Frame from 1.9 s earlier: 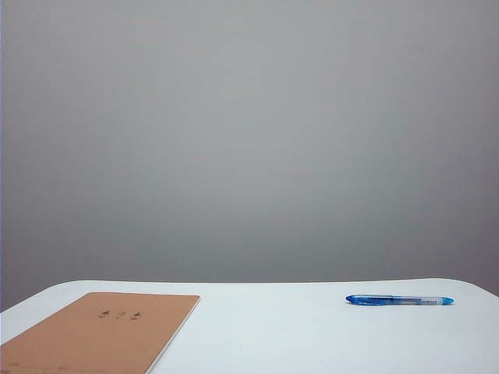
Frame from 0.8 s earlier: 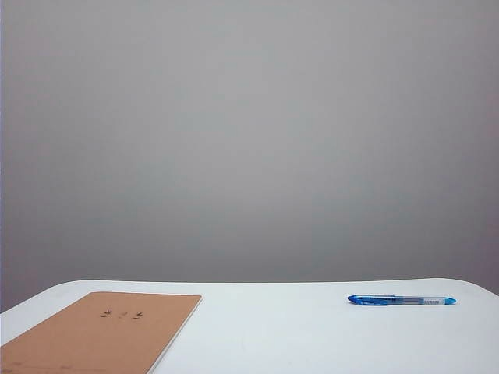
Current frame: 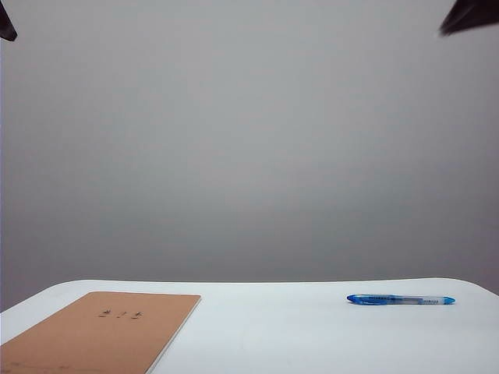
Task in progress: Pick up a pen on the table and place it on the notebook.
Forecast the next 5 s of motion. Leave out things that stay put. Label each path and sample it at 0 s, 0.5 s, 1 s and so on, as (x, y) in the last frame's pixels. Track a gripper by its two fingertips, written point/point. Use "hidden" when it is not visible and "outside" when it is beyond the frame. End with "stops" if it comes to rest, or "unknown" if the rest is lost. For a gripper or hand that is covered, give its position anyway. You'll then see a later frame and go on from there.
blue pen: (402, 300) (402, 300) (402, 300) (402, 300) (403, 298) (386, 264) (315, 228) (182, 206) (103, 286) (113, 315) (118, 325)
robot's left gripper: (16, 41)/(16, 41) (74, 70)/(74, 70) (108, 112)/(108, 112) (109, 116)/(109, 116) (110, 116)/(110, 116) (110, 120)/(110, 120) (108, 115)/(108, 115) (41, 70)/(41, 70) (23, 78)/(23, 78) (20, 79)/(20, 79) (4, 59)/(4, 59)
robot's right gripper: (438, 34)/(439, 34) (408, 138)/(411, 138) (404, 250)/(407, 241) (411, 310)/(408, 294) (410, 303)/(409, 299) (406, 297)/(406, 295) (329, 214)/(331, 215) (180, 207)/(183, 207) (97, 289)/(103, 290) (98, 305)/(114, 307) (105, 239)/(130, 246)

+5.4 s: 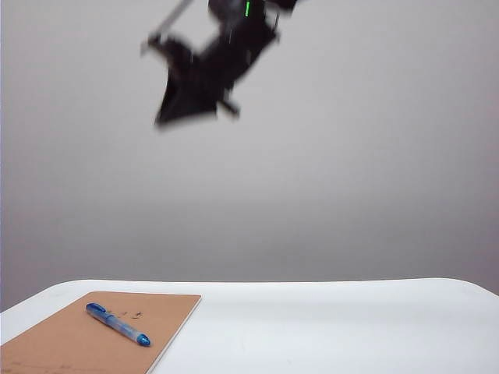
robot's right gripper: (151, 115)/(154, 117) outside outside outside outside outside outside outside outside outside outside

